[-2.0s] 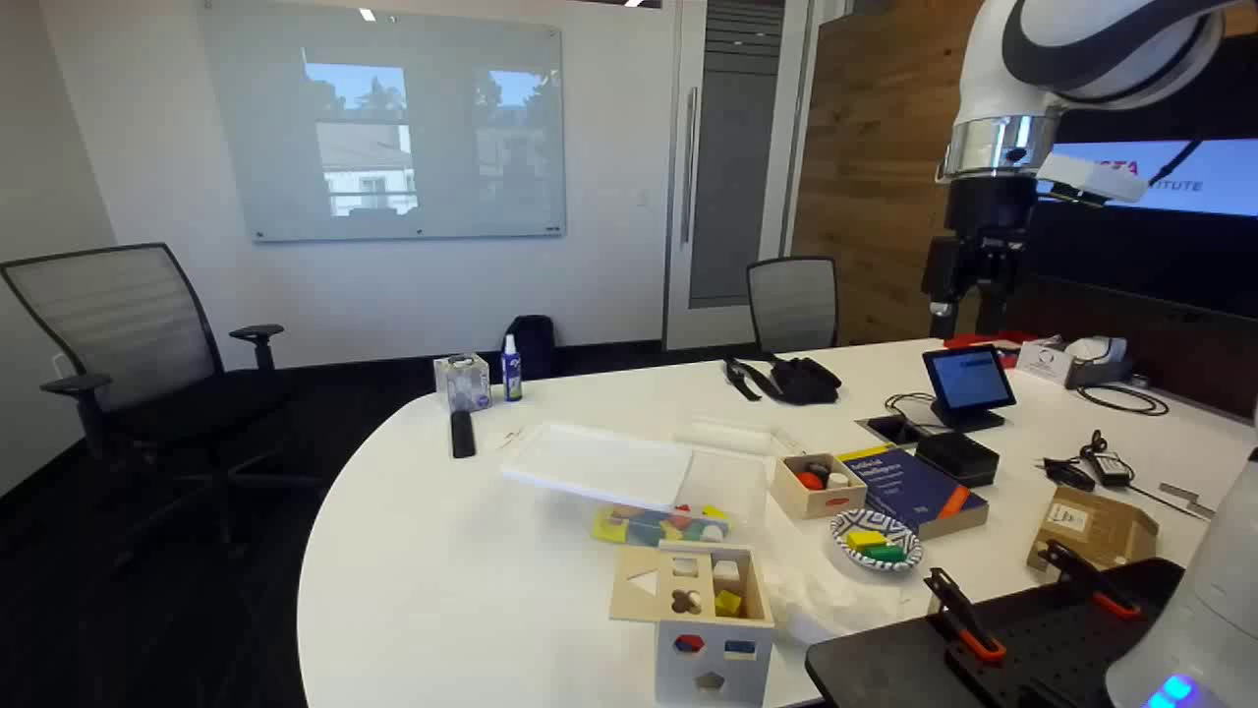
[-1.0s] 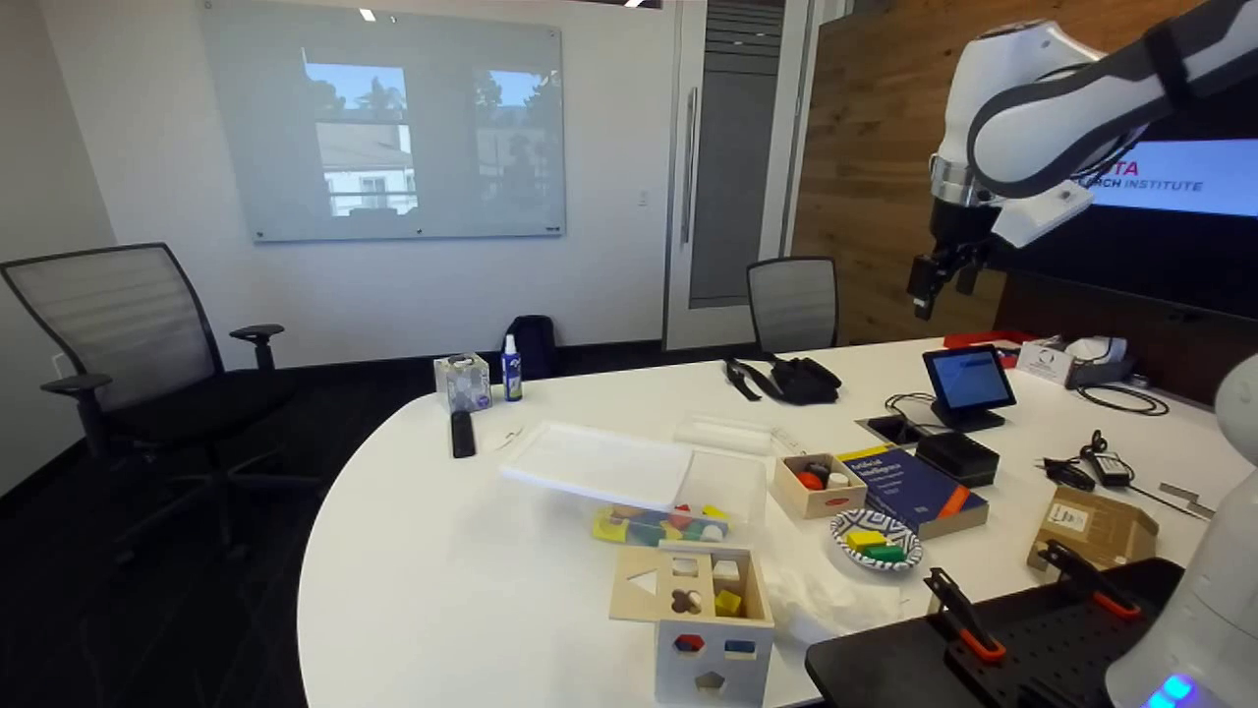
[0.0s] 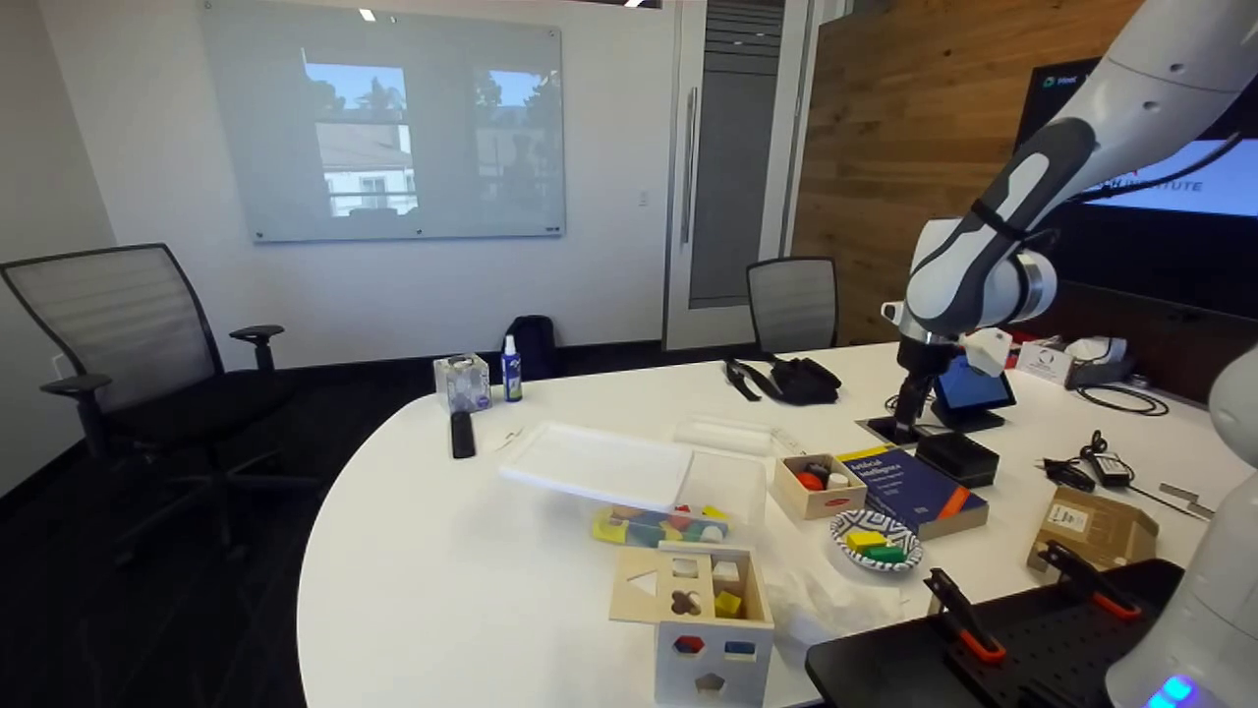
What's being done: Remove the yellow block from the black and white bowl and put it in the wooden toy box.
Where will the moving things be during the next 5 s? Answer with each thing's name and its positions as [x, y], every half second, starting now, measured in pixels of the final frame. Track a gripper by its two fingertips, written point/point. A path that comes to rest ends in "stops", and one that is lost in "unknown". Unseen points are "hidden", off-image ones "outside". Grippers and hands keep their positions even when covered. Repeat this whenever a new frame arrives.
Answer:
gripper: [911, 414]/[900, 437] [898, 452]/[897, 478] [895, 485]/[898, 512] [893, 486]/[897, 513] [877, 508]/[882, 536] [868, 518]/[874, 546] [862, 522]/[869, 550] [857, 521]/[865, 550] [851, 517]/[858, 547] [851, 530]/[854, 544] [850, 532]/[853, 543]

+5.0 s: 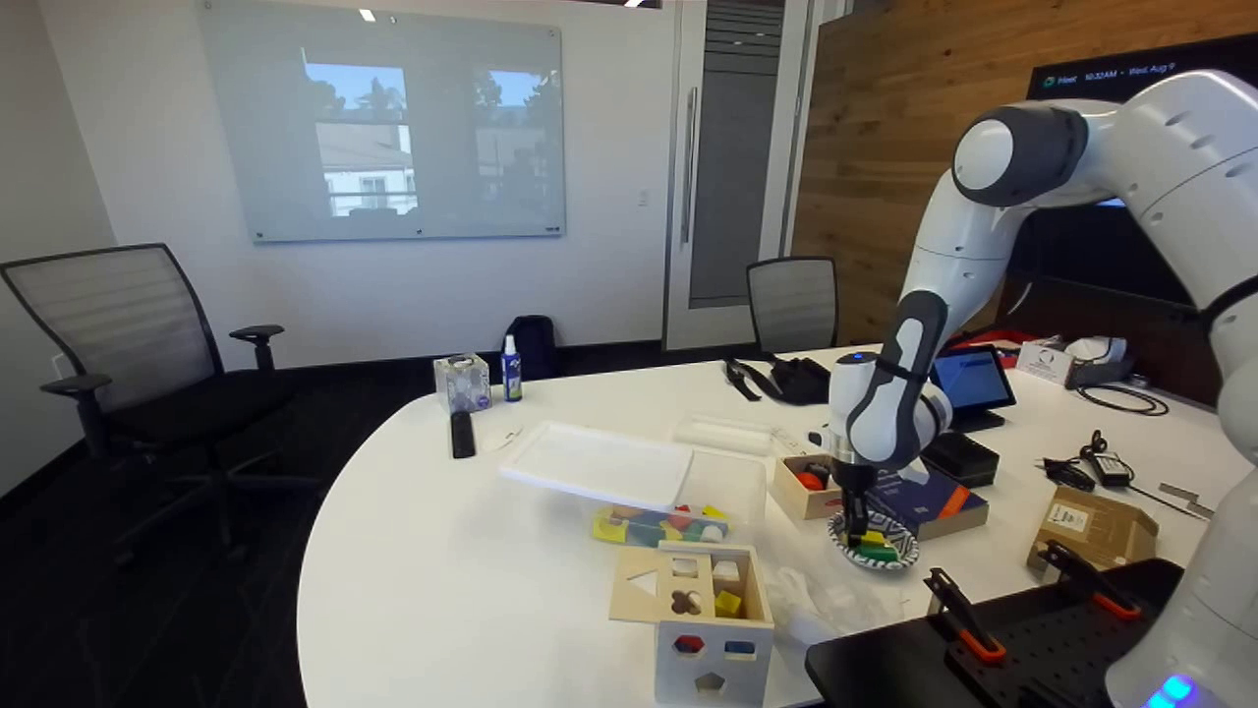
yellow block: [865, 537] [837, 525] [808, 511] [770, 499] [741, 481] [728, 493] [710, 501] [710, 488] [706, 490] [697, 493] [695, 499]
gripper: [850, 532]/[853, 543] [831, 520]/[835, 531] [795, 500]/[801, 512] [753, 497]/[761, 510] [717, 467]/[726, 481] [711, 487]/[724, 500] [696, 485]/[713, 498] [696, 480]/[713, 493] [696, 482]/[713, 494] [681, 484]/[699, 497] [681, 483]/[699, 497]

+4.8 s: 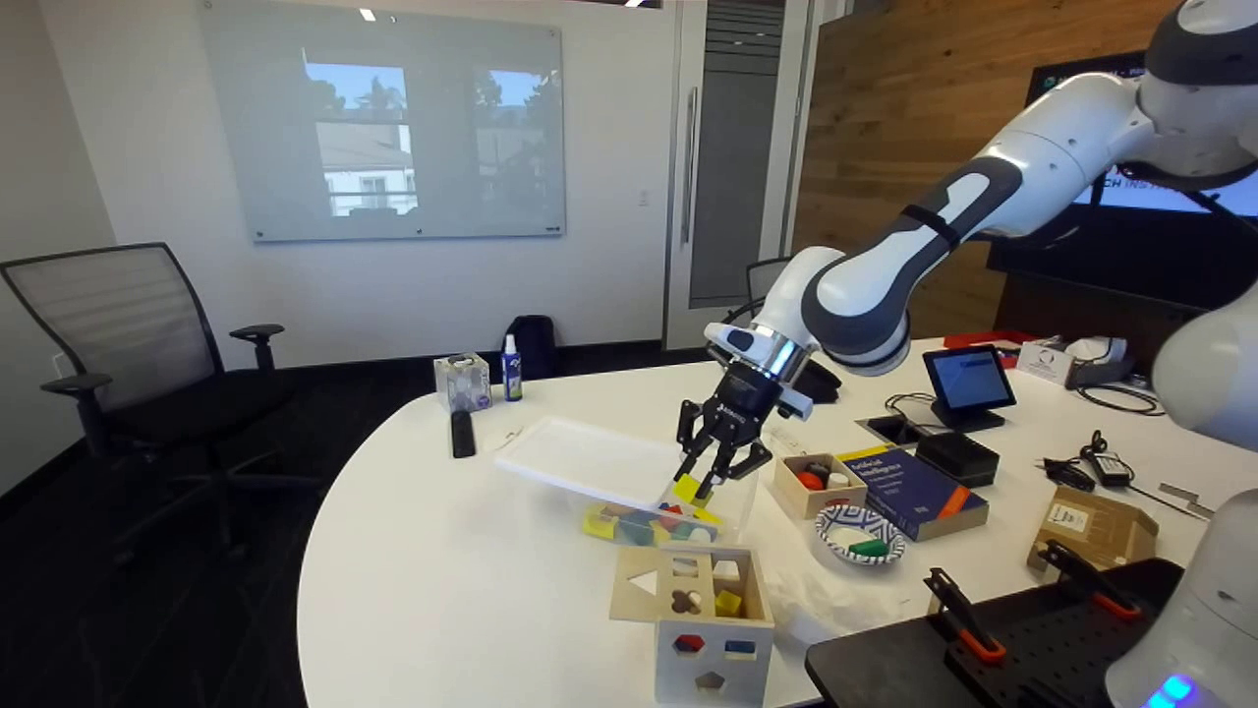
yellow block: [692, 492] [699, 510] [702, 525] [704, 534] [706, 535] [704, 542] [692, 546] stops
gripper: [679, 481]/[697, 495] [687, 497]/[706, 511] [694, 521]/[714, 534] [692, 521]/[712, 533] [698, 521]/[719, 533] [694, 528]/[715, 538] [681, 533]/[702, 542] stops

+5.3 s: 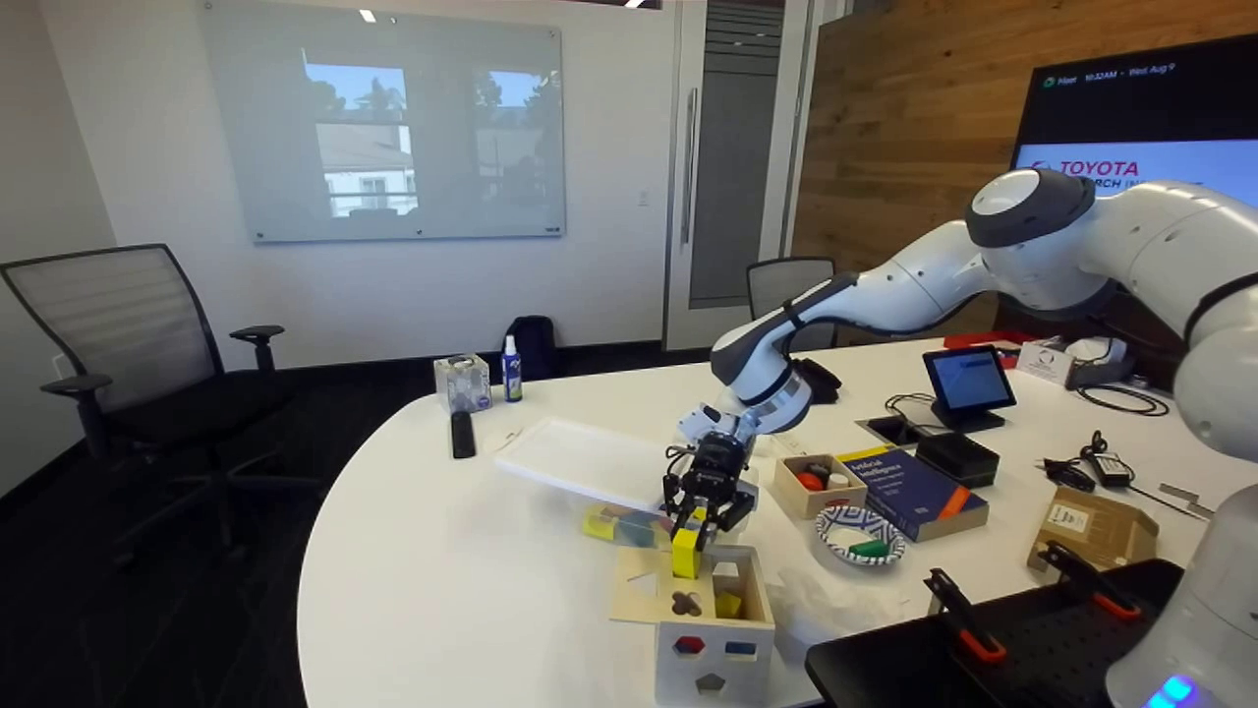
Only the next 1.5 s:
gripper: [674, 542]/[696, 548] [672, 544]/[694, 550] [659, 535]/[707, 550] [644, 501]/[703, 521]

